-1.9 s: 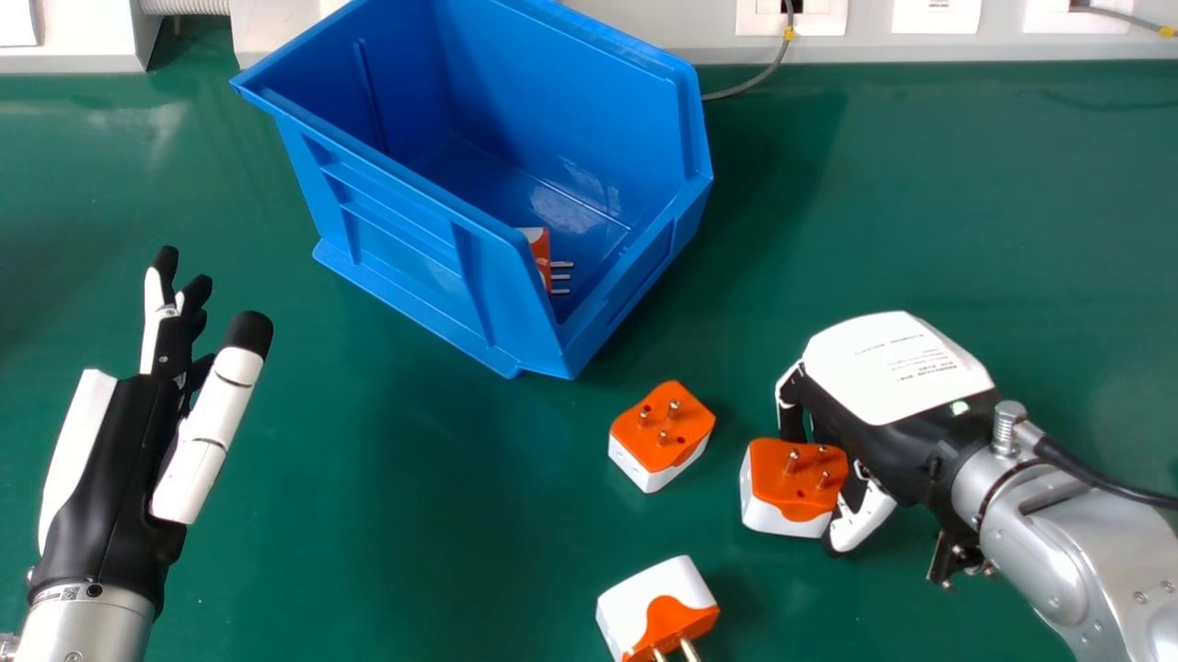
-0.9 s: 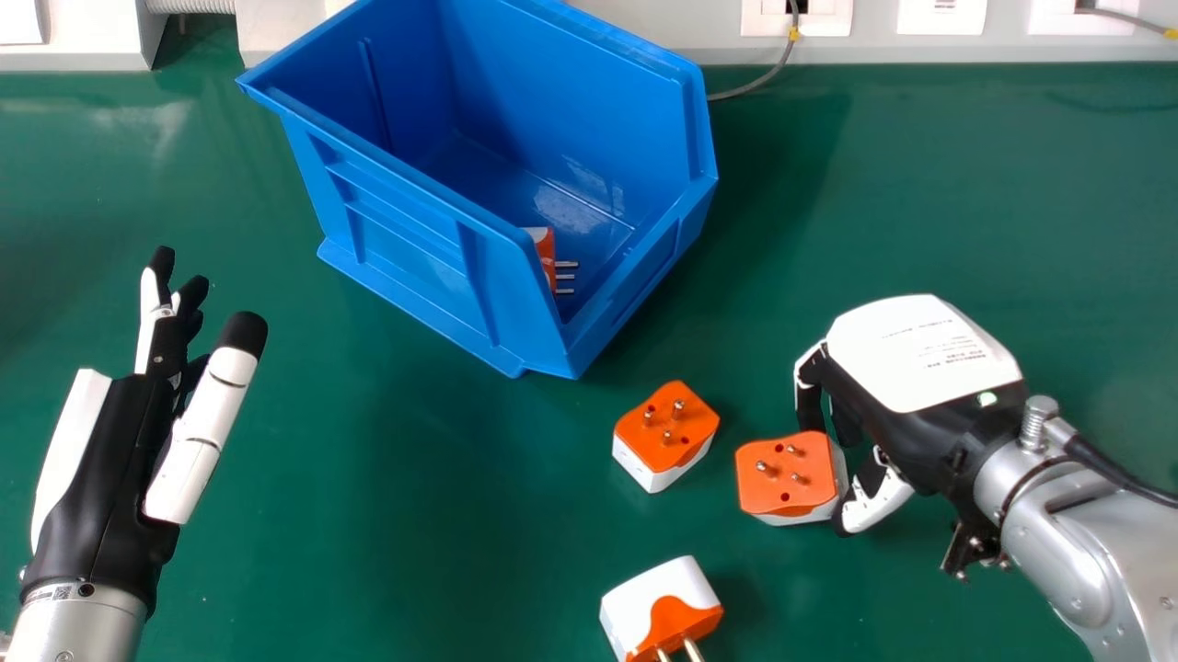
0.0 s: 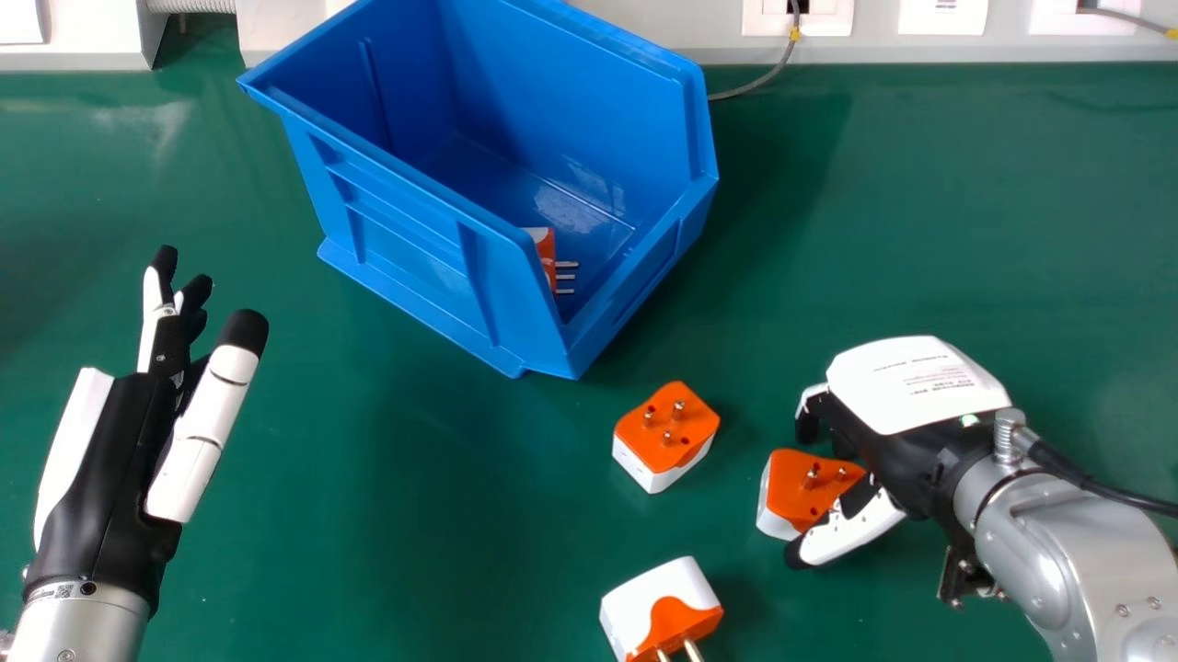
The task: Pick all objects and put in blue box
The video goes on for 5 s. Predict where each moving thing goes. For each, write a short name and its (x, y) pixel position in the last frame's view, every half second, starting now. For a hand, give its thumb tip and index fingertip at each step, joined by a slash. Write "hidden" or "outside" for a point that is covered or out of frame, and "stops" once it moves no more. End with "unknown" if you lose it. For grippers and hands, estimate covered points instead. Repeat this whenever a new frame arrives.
orange and white plug adapter: (810, 496) (804, 495) (804, 492) (805, 489) (808, 480) (809, 436) (809, 391) (782, 318) (705, 207) (606, 139) (561, 153)
left robot hand: (248, 320)/(168, 252) (256, 318)/(175, 248) (258, 314)/(177, 243) (260, 311)/(179, 239) (259, 313)/(180, 241) (259, 322)/(179, 251) (258, 331)/(177, 261) (256, 337)/(175, 267) (255, 339)/(171, 269) (259, 346)/(172, 270) (264, 357)/(173, 278)
right robot hand: (791, 555)/(806, 436) (766, 561)/(780, 379) (783, 553)/(782, 411) (797, 547)/(783, 439) (795, 539)/(781, 438) (788, 497)/(782, 391) (780, 454)/(783, 344) (747, 380)/(758, 270) (671, 265)/(687, 158) (577, 196)/(592, 88) (541, 211)/(537, 107)

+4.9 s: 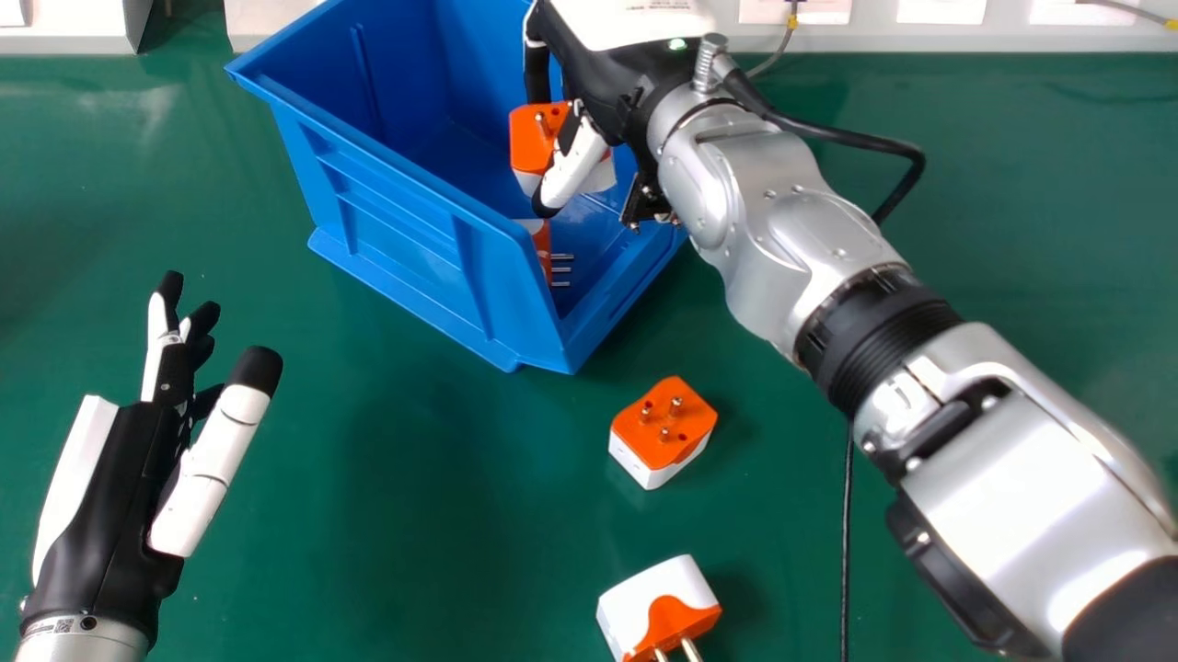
orange and white plug adapter: (561, 149) (559, 167) (557, 186) (562, 206) (564, 210) (551, 187) (547, 185) (546, 189) stops
right robot hand: (541, 208)/(537, 103) (543, 223)/(537, 123) (544, 237)/(536, 143) (553, 260)/(544, 167) (554, 270)/(550, 149) (531, 246)/(537, 67) (535, 225)/(553, 25) (597, 228)/(663, 11) (679, 329)/(804, 97) (666, 452)/(773, 263) (628, 490)/(719, 322)

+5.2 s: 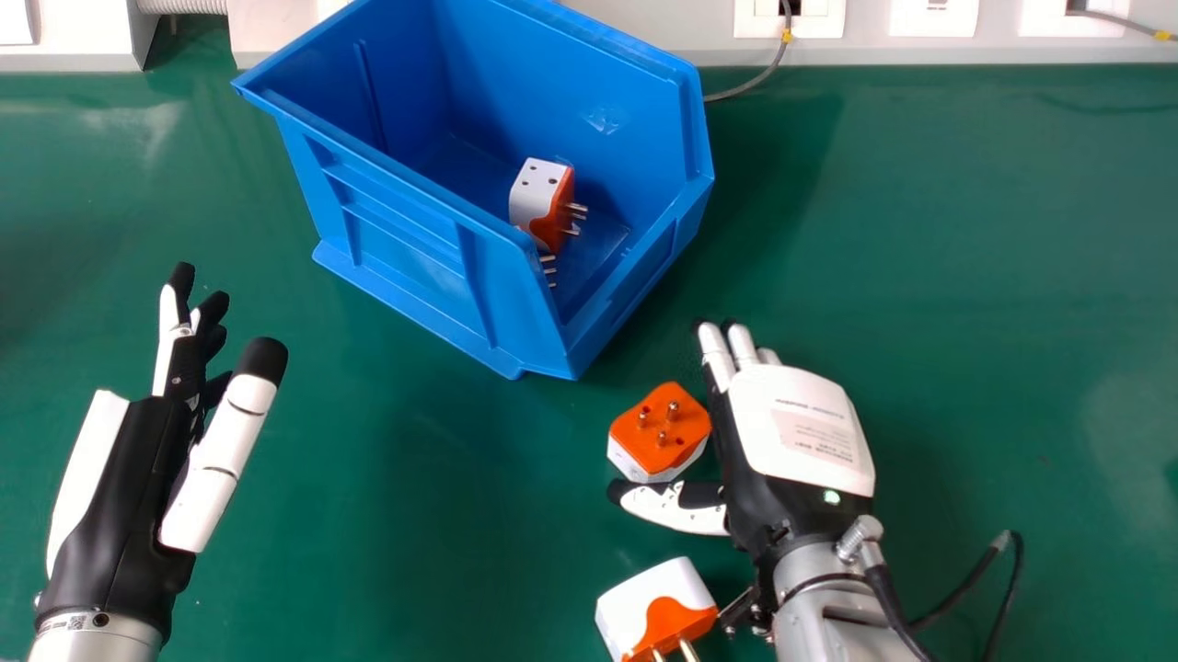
orange and white plug adapter: (661, 436) (655, 434) (650, 431) (651, 423) (653, 415) (658, 422) (670, 445) (704, 429) (738, 352) (700, 261) (621, 174)
right robot hand: (615, 491)/(701, 327) (602, 495)/(682, 336) (594, 496)/(664, 346) (603, 483)/(655, 356) (614, 476)/(648, 367) (620, 494)/(649, 381) (629, 515)/(663, 403) (656, 499)/(697, 383) (683, 429)/(728, 301) (653, 343)/(686, 209) (592, 258)/(602, 125)

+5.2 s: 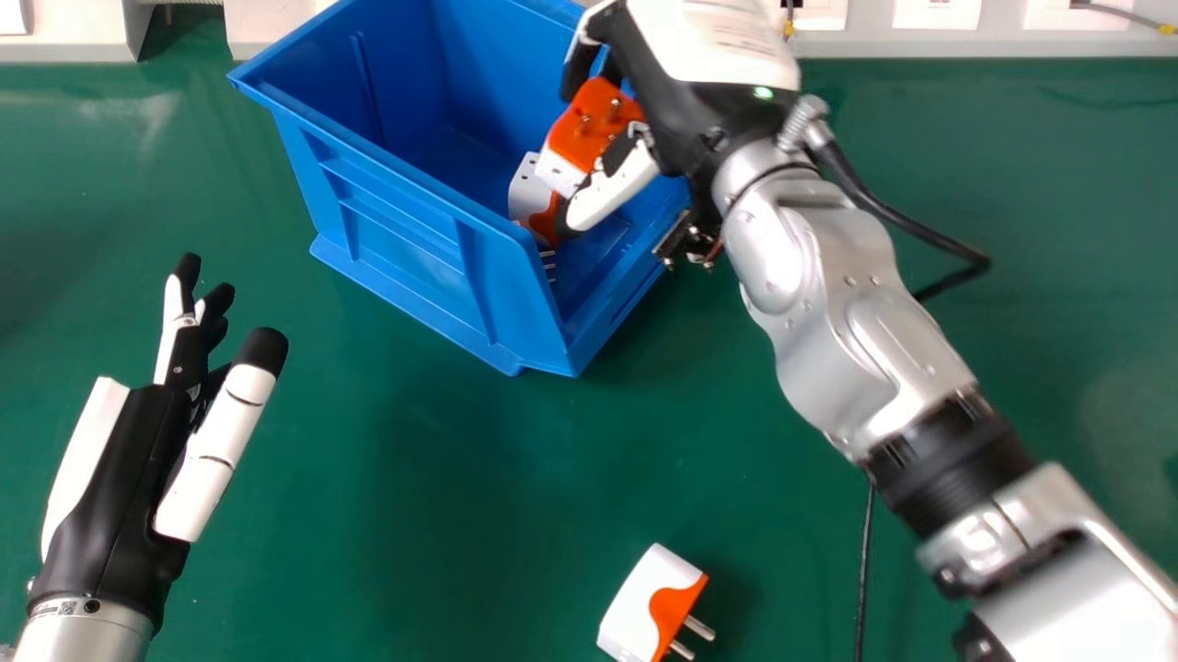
orange and white plug adapter: (539, 189) (539, 188) (540, 187) (541, 186) (542, 185) (532, 174) (523, 166) (526, 171) (524, 175) stops
orange and white plug adapter: (589, 140) (579, 158) (571, 177) (574, 195) (576, 213) (584, 222) (592, 219) (593, 221) (591, 225) stops
left robot hand: (269, 338)/(190, 259) (263, 342)/(189, 263) (259, 346)/(189, 267) (268, 346)/(193, 266) (277, 347)/(198, 265) (285, 349)/(202, 264) (292, 346)/(209, 259) (294, 351)/(213, 266) (283, 378)/(200, 296) (263, 414)/(179, 336) (262, 412)/(175, 333)
right robot hand: (567, 224)/(569, 92) (568, 243)/(556, 114) (566, 256)/(545, 133) (551, 248)/(534, 135) (537, 240)/(524, 137) (515, 226)/(509, 85) (518, 194)/(551, 12) (608, 202)/(694, 0) (664, 314)/(773, 93) (668, 476)/(784, 248) (647, 554)/(735, 337)

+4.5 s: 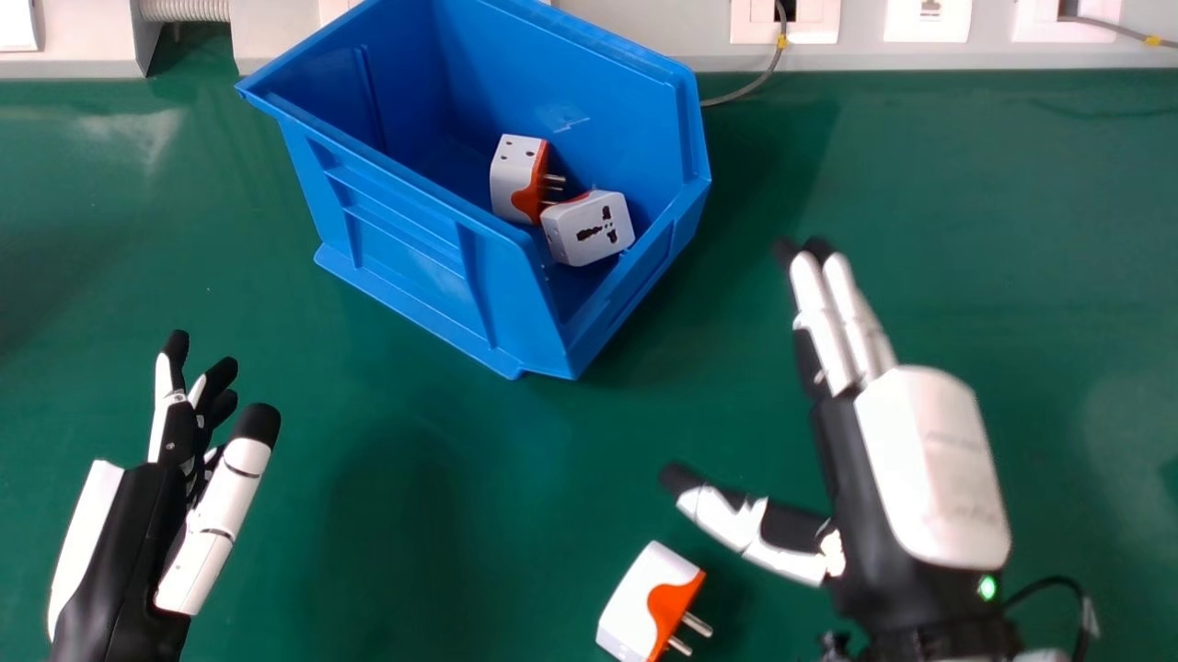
orange and white plug adapter: (650, 605) (650, 605) (650, 605) (645, 596) (638, 580) (629, 582) (634, 586) (644, 590) (668, 561) (681, 541) (707, 531)
left robot hand: (263, 414)/(179, 336) (262, 412)/(175, 333) (262, 411)/(172, 330) (261, 406)/(172, 326) (261, 399)/(173, 321) (261, 394)/(174, 317) (264, 391)/(176, 310) (264, 388)/(175, 307) (259, 388)/(175, 307) (254, 386)/(173, 303) (247, 392)/(166, 309)
right robot hand: (668, 476)/(784, 248) (647, 554)/(735, 337) (625, 631)/(686, 426) (605, 660)/(656, 451) (586, 655)/(639, 434) (574, 655)/(598, 432) (574, 653)/(576, 509) (576, 653)/(583, 534) (592, 610)/(615, 503) (602, 568)/(637, 487) (624, 515)/(677, 467)

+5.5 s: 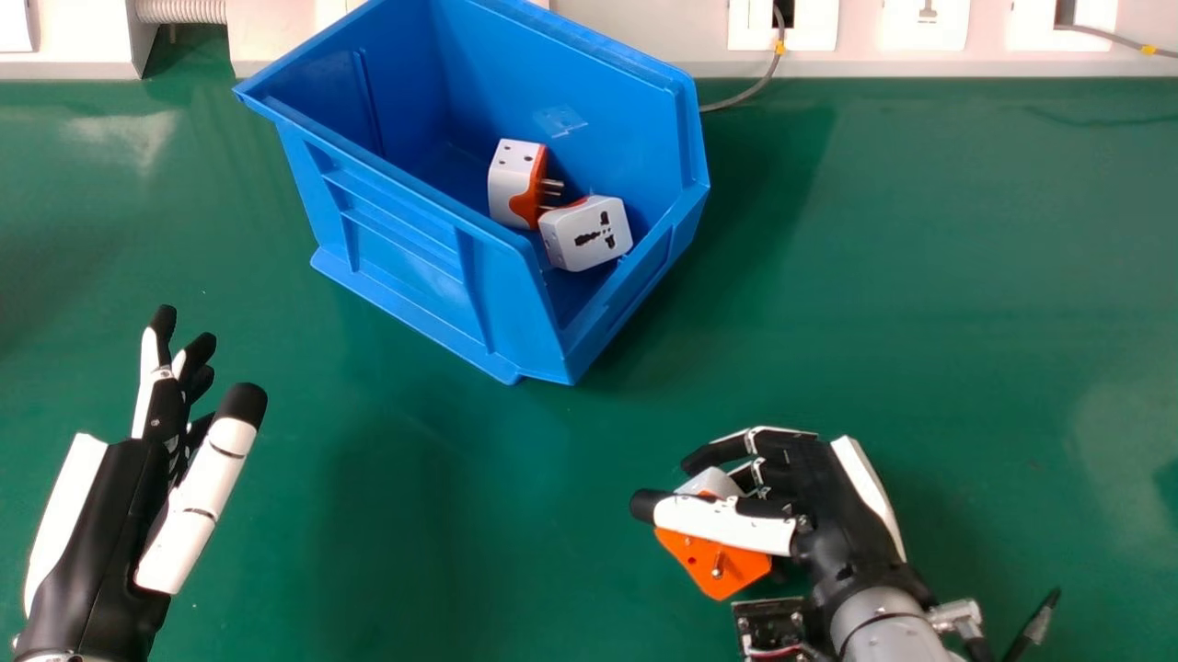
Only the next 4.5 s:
orange and white plug adapter: (714, 533) (717, 521) (716, 454) (714, 373) (707, 284) (679, 158) (632, 103) (587, 98) (570, 117) (560, 140)
right robot hand: (637, 504)/(687, 467) (638, 490)/(691, 452) (636, 422)/(690, 383) (634, 340)/(688, 301) (626, 247)/(682, 210) (600, 112)/(661, 81) (549, 59)/(613, 29) (511, 51)/(576, 23) (495, 66)/(561, 45) (484, 85)/(552, 72)

